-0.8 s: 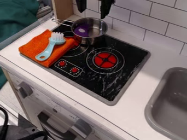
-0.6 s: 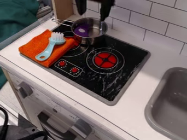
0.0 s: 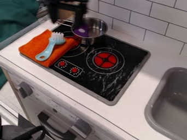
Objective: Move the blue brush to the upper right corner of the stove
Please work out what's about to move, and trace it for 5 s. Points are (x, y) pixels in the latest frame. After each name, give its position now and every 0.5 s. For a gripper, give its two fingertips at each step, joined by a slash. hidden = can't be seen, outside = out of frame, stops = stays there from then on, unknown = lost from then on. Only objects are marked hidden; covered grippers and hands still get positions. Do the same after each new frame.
blue brush: (51, 46) (51, 46) (51, 46) (51, 47) (48, 47) (46, 44) (67, 45) (93, 46) (119, 48) (131, 49) (134, 51)
black robot gripper: (54, 23)/(77, 27) (33, 28)/(57, 32) (35, 35)/(58, 38) (37, 43)/(59, 44) (40, 47)/(60, 48) (43, 45)/(61, 46) (63, 45)/(82, 47) (88, 46)/(108, 50) (112, 47)/(134, 52) (125, 46)/(145, 52) (124, 47)/(149, 53)

